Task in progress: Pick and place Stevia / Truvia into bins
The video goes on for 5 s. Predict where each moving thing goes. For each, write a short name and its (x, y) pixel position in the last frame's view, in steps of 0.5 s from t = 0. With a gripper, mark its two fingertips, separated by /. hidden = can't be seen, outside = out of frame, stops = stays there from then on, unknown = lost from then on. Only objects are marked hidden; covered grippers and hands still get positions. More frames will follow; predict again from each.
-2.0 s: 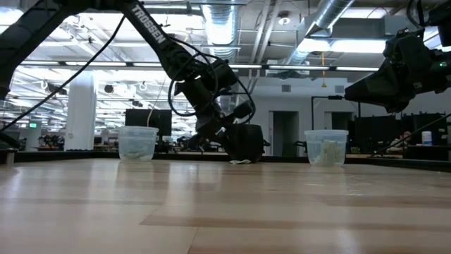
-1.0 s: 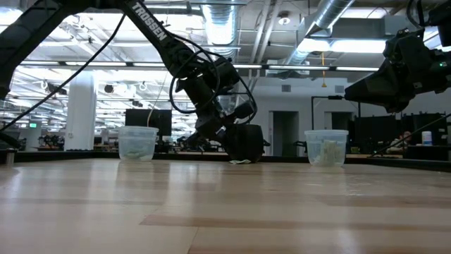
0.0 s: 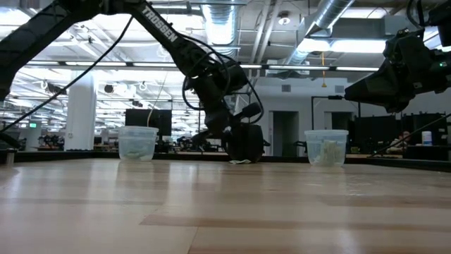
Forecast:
robot's left gripper: (242, 154)/(242, 154) (250, 143)/(250, 143) (249, 147)/(249, 147) (241, 154)/(241, 154) (238, 156)/(238, 156) (236, 156)/(236, 156) (255, 92)/(255, 92) (230, 74)/(230, 74) (171, 46)/(171, 46) (167, 47)/(167, 47) (168, 50)/(168, 50)
robot's right gripper: (346, 93)/(346, 98) (346, 93)/(346, 98) (346, 93)/(346, 98) (346, 93)/(346, 98) (346, 93)/(346, 97) (346, 93)/(346, 98) (346, 93)/(346, 97) (346, 93)/(345, 97) (346, 94)/(345, 96) (343, 38)/(342, 46) (302, 75)/(305, 81)

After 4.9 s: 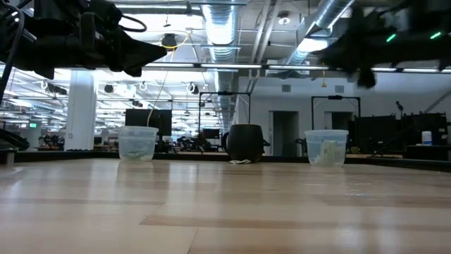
white sweetener packet: (240, 162) (240, 162) (240, 162) (240, 162) (240, 162) (240, 162) (240, 162) (240, 162) (238, 162) (231, 164) (224, 166)
robot's right gripper: (317, 50)/(319, 57) (267, 118)/(273, 123) (238, 139)/(246, 141) (233, 150)/(241, 151) (238, 153)/(246, 153) (240, 156)/(248, 157) (241, 157)/(249, 158) (243, 159)/(251, 159) (245, 162)/(253, 162) (242, 169)/(249, 169) (237, 177)/(238, 177)

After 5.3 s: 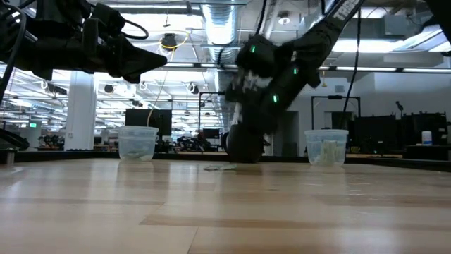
white sweetener packet: (220, 167) (220, 167) (220, 167) (220, 167) (220, 167) (227, 166) (232, 166) (224, 164) (196, 150) (162, 133) (136, 123)
robot's left gripper: (168, 59)/(168, 59) (178, 60)/(176, 59) (210, 105)/(207, 104) (218, 152)/(217, 152) (211, 158)/(210, 158) (209, 163)/(208, 164) (218, 177)/(218, 178) (222, 172)/(222, 172) (172, 103)/(172, 103) (128, 109)/(128, 109) (129, 116)/(129, 117)
robot's right gripper: (231, 161)/(231, 160) (224, 77)/(228, 82) (256, 76)/(260, 77) (281, 67)/(286, 69) (306, 61)/(297, 63) (293, 69)/(288, 71) (294, 72)/(288, 74) stops

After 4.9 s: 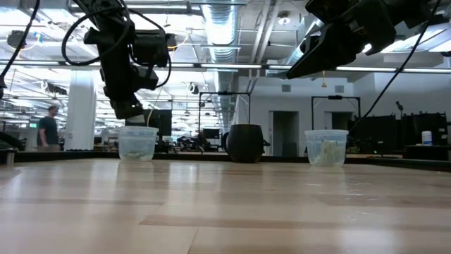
white sweetener packet: (135, 119) (137, 136) (139, 150) stops
robot's left gripper: (127, 117)/(127, 118) (132, 116)/(133, 120) (133, 111)/(135, 118) (143, 58)/(147, 60) (158, 25)/(152, 18) outside (104, 28)/(87, 14) (116, 54)/(105, 44) (116, 62)/(106, 55) stops
robot's right gripper: (294, 72)/(289, 74) (295, 73)/(289, 75) (294, 74)/(289, 76) (284, 76)/(281, 79) (254, 22)/(249, 34) outside/(346, 0) (373, 29)/(361, 39) (373, 48)/(361, 57) stops

